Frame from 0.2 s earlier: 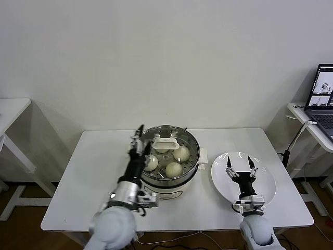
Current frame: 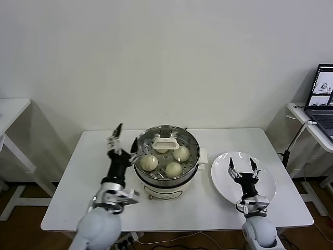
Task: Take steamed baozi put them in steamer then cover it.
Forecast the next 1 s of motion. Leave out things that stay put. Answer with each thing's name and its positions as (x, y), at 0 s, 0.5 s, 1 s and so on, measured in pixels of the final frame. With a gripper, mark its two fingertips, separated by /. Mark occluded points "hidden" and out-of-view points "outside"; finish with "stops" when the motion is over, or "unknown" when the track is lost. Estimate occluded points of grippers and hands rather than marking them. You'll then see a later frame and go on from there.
robot's left gripper: (125, 123)/(140, 138) (92, 145)/(115, 152) (81, 160)/(104, 164)
robot's right gripper: (252, 159)/(232, 158) (255, 166)/(235, 163) (252, 170)/(232, 168)

